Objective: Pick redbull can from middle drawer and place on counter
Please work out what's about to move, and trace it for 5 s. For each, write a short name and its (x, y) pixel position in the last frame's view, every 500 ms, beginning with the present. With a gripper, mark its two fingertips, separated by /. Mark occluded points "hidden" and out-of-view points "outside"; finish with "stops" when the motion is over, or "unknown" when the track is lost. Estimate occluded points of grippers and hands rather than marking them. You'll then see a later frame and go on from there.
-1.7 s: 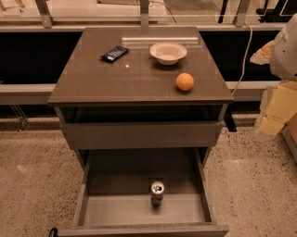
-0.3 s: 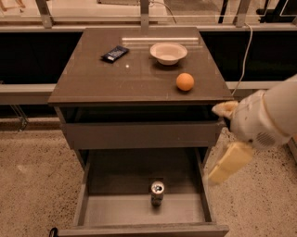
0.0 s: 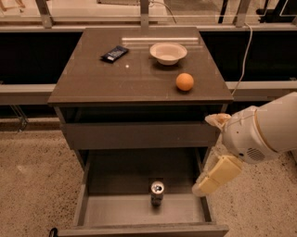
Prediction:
robot gripper: (206, 118)/(195, 192) (207, 119)/(195, 191) (214, 124)/(205, 194) (224, 131)/(220, 198) (224, 132)/(225, 200) (212, 139)/(217, 205) (196, 149)/(201, 213) (181, 161)/(184, 222) (172, 168)/(171, 224) (165, 173)/(161, 223) (161, 173)/(154, 220)

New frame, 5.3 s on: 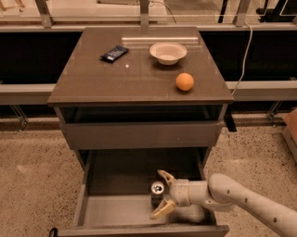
red bull can: (157, 193) (157, 194) (157, 192) (157, 189) (163, 173) (178, 143) (186, 108) (176, 85) (169, 79) (162, 73) (156, 72)
robot gripper: (158, 171)/(151, 218) (151, 176)/(147, 204) (149, 177)/(146, 196) (149, 176)/(147, 190) (154, 162)/(153, 174) (166, 133)/(167, 147) (171, 98)/(174, 114) (160, 73)/(164, 90) (153, 65)/(157, 81) (146, 58)/(149, 73) (141, 55)/(143, 68)

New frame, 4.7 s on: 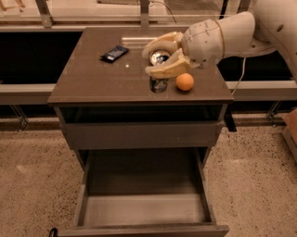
red bull can: (159, 71) (155, 72) (150, 74) (146, 76) (145, 76) stops
robot gripper: (143, 55)/(146, 70) (140, 55)/(142, 67) (136, 55)/(137, 65) (133, 57)/(133, 66) (132, 56)/(132, 65) (132, 56)/(132, 65) (132, 56)/(132, 65) (132, 56)/(133, 68) (132, 54)/(134, 79) (138, 44)/(141, 85) (151, 38)/(153, 84)

